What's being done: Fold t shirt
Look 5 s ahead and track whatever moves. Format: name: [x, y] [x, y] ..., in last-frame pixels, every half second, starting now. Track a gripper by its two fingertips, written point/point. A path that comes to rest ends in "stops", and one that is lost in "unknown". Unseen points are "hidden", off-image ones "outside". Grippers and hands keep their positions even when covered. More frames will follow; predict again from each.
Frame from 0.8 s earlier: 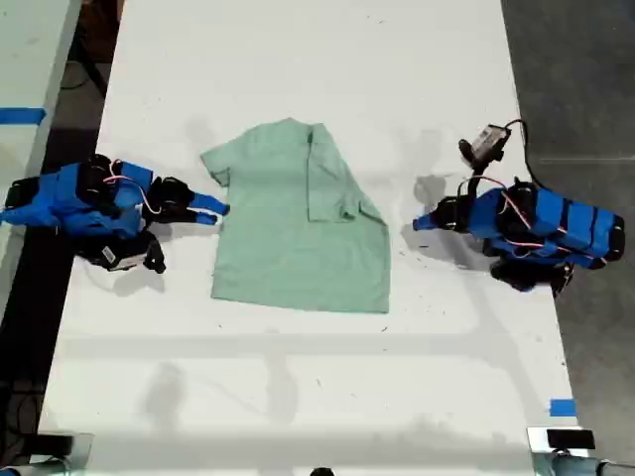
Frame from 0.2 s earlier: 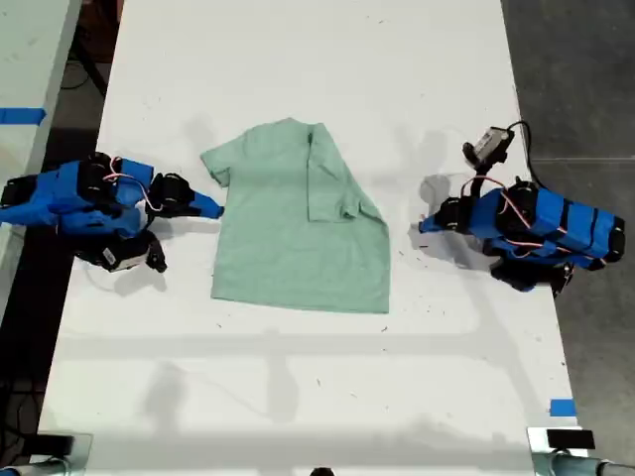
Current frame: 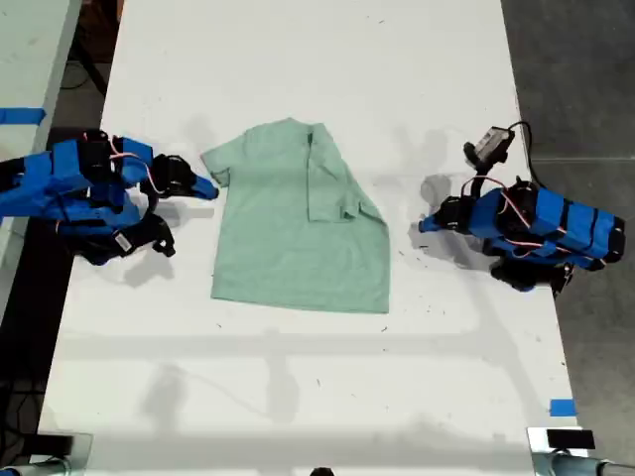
green t-shirt: [295, 224] [295, 224] [294, 223] [297, 227] [300, 232] stops
robot's left gripper: [217, 198]/[217, 198] [200, 137]/[212, 135] [208, 149]/[214, 149] [251, 142]/[252, 142] [303, 185]/[312, 186] [247, 144]/[247, 143] [220, 201]/[221, 201] stops

